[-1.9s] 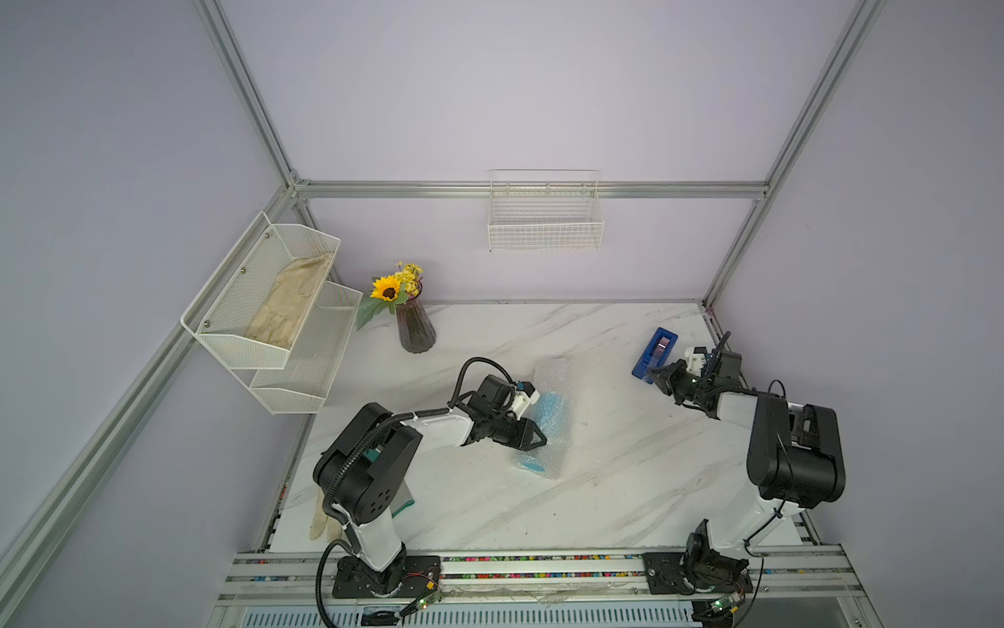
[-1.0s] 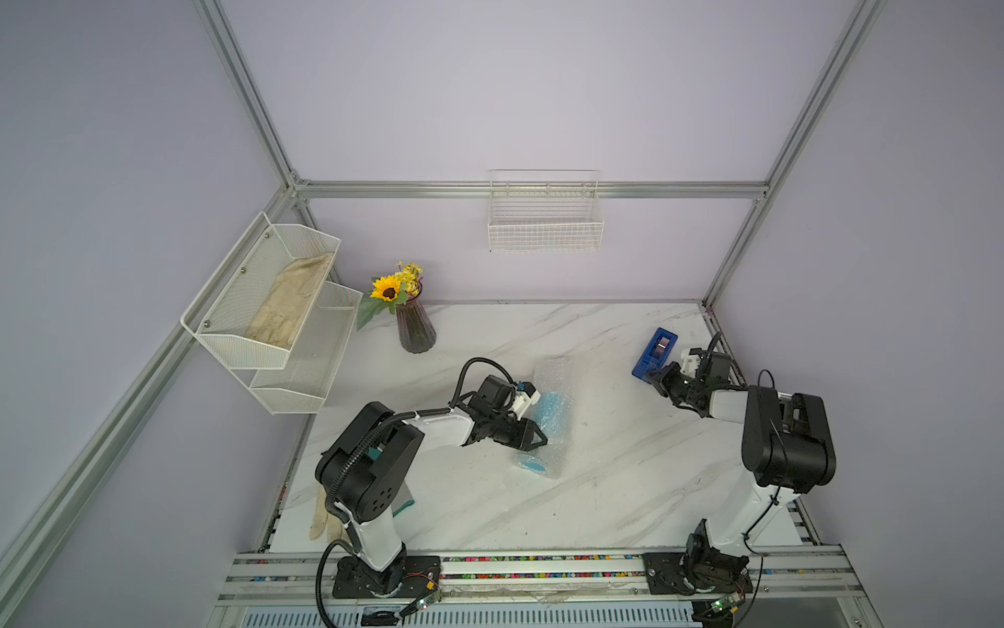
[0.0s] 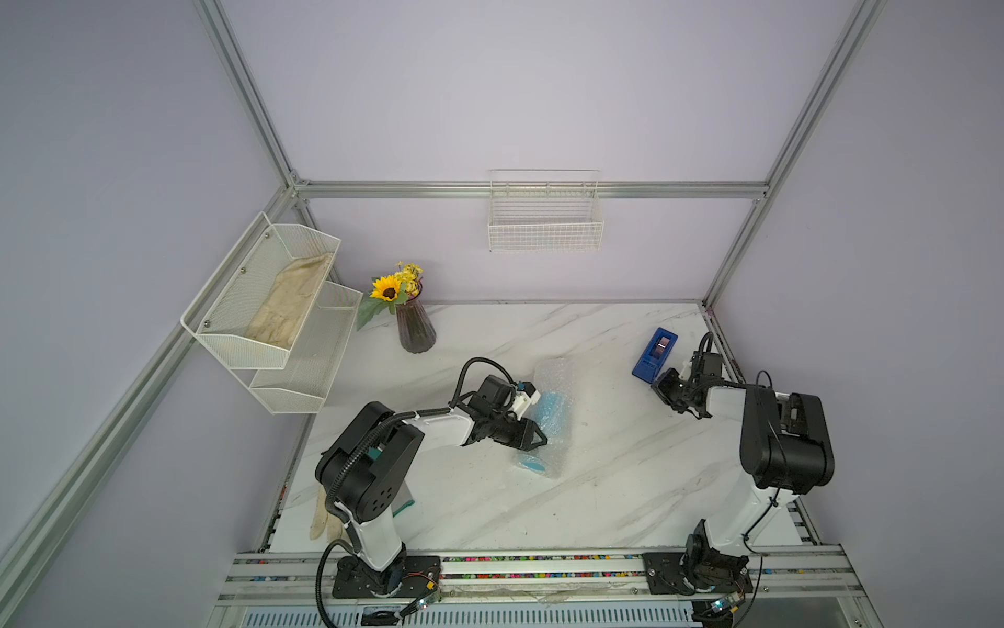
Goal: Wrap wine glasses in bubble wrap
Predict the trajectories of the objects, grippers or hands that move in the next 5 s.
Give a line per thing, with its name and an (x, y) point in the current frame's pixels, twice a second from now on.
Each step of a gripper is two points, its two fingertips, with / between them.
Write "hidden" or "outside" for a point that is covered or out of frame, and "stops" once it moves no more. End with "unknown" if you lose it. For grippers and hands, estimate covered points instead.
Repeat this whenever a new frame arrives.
robot's right gripper: (653, 385)/(654, 386) (653, 367)/(653, 367) (569, 393)/(570, 393) (554, 417)/(554, 416) (544, 413)/(544, 412) (542, 412)/(542, 411) (547, 409)/(547, 409) (547, 421)/(548, 420) (546, 419)/(546, 419) (544, 415)/(544, 415) (543, 410)/(546, 402)

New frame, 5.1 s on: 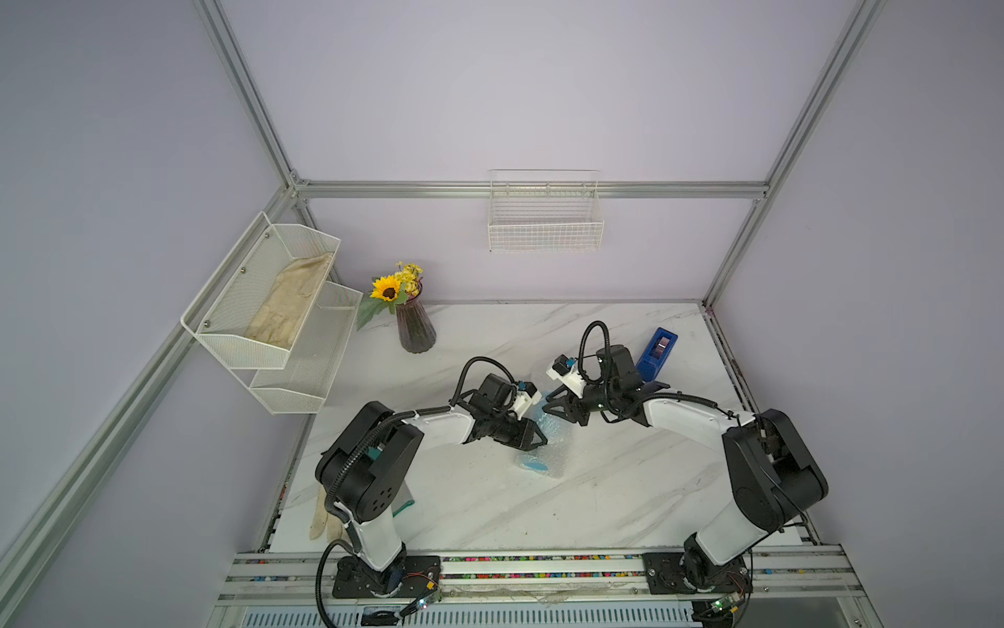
robot's right gripper: (543, 409)/(547, 400) (543, 410)/(547, 401) (544, 408)/(547, 401) (542, 404)/(544, 399) (543, 407)/(546, 400) (543, 400)/(550, 386) (558, 379)/(565, 369) (553, 411)/(558, 409) (544, 409)/(550, 409) (534, 404)/(541, 405) (536, 390)/(542, 391)

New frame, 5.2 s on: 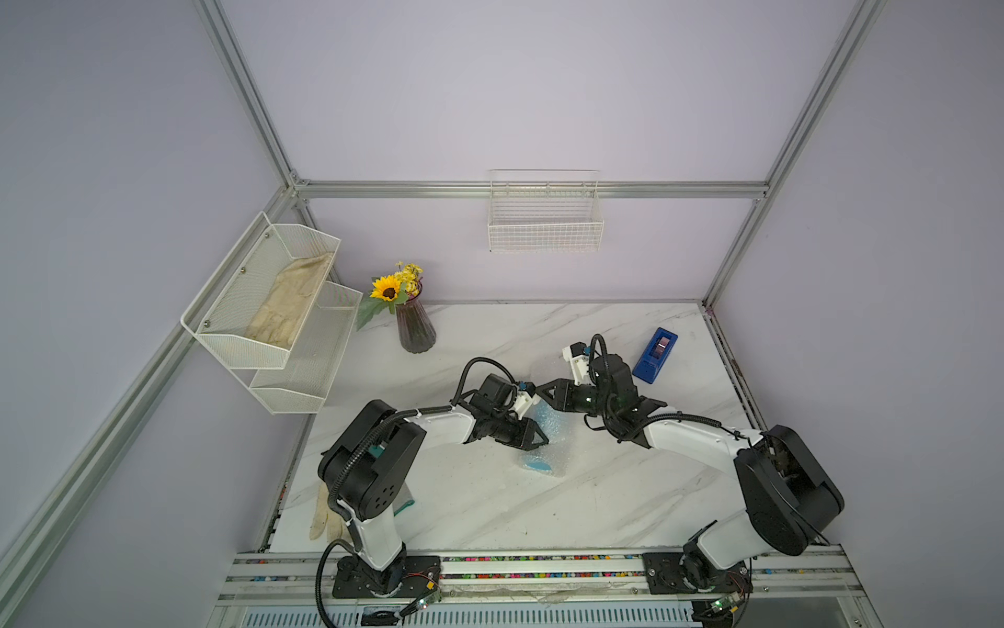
blue wine glass: (541, 427) (541, 429) (544, 429) (548, 430) (550, 430) (547, 430) (548, 429) (549, 421) (553, 414) (568, 411) (571, 429)
clear bubble wrap sheet: (544, 418) (544, 418) (547, 418) (551, 419) (552, 419) (551, 419) (551, 417) (552, 408) (555, 400) (573, 396) (575, 427)
robot's left gripper: (540, 442)/(548, 443) (541, 441)/(548, 443) (535, 439)/(553, 443) (526, 419)/(556, 426) (528, 407)/(561, 410) (534, 410)/(565, 412) (539, 410)/(564, 411) (542, 395)/(562, 400) (540, 389)/(558, 398) (559, 392)/(576, 413) (558, 425)/(573, 449)
robot's right gripper: (536, 390)/(542, 391) (541, 401)/(547, 403) (551, 385)/(560, 389) (578, 387)/(587, 393) (574, 403)/(582, 408) (571, 405)/(578, 410) (574, 398)/(581, 403) (607, 372)/(614, 377) (598, 381)/(605, 387) (584, 372)/(590, 377) (590, 377)/(596, 380)

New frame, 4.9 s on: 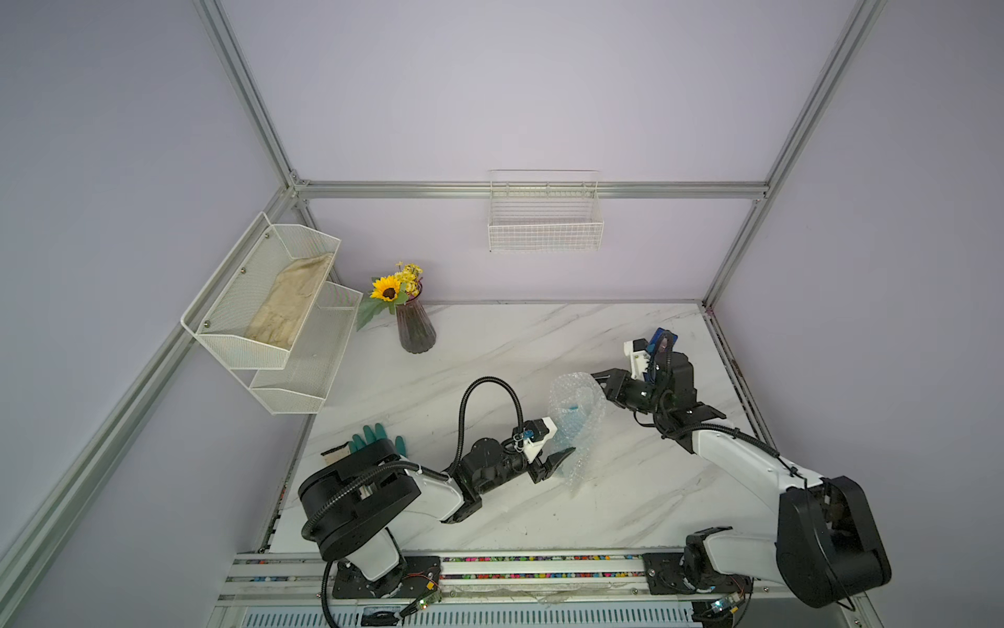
robot's left gripper: (558, 424)/(573, 447) (554, 424)/(570, 447) (554, 424)/(570, 447) (553, 424)/(570, 447) (547, 416)/(572, 451) (537, 410)/(559, 441) (539, 411)/(558, 441) (552, 399)/(566, 423) (572, 406)/(579, 420) stops
robot's right gripper: (587, 378)/(594, 382) (605, 377)/(608, 378) (562, 413)/(566, 413) (559, 422)/(562, 422) (558, 425)/(561, 424) (554, 422)/(561, 422) (558, 405)/(565, 405) (570, 394)/(575, 394) (579, 412)/(580, 412) (588, 406)/(590, 406) (583, 392)/(585, 392)

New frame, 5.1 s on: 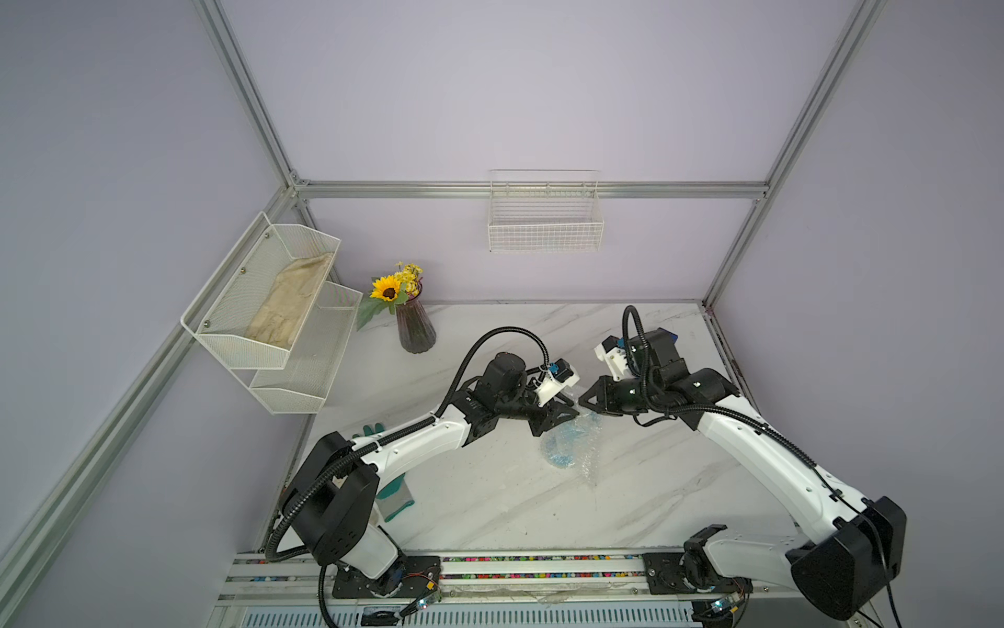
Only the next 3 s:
robot's left gripper: (574, 406)/(578, 415) (563, 400)/(573, 417) (554, 388)/(565, 405) (540, 378)/(556, 396) (421, 351)/(465, 353) (356, 404)/(397, 393) (375, 398)/(413, 391)
robot's right gripper: (579, 401)/(581, 401) (565, 412)/(566, 412) (560, 406)/(563, 406) (565, 375)/(571, 375) (634, 354)/(671, 363) (645, 374)/(682, 384) (637, 364)/(672, 369)

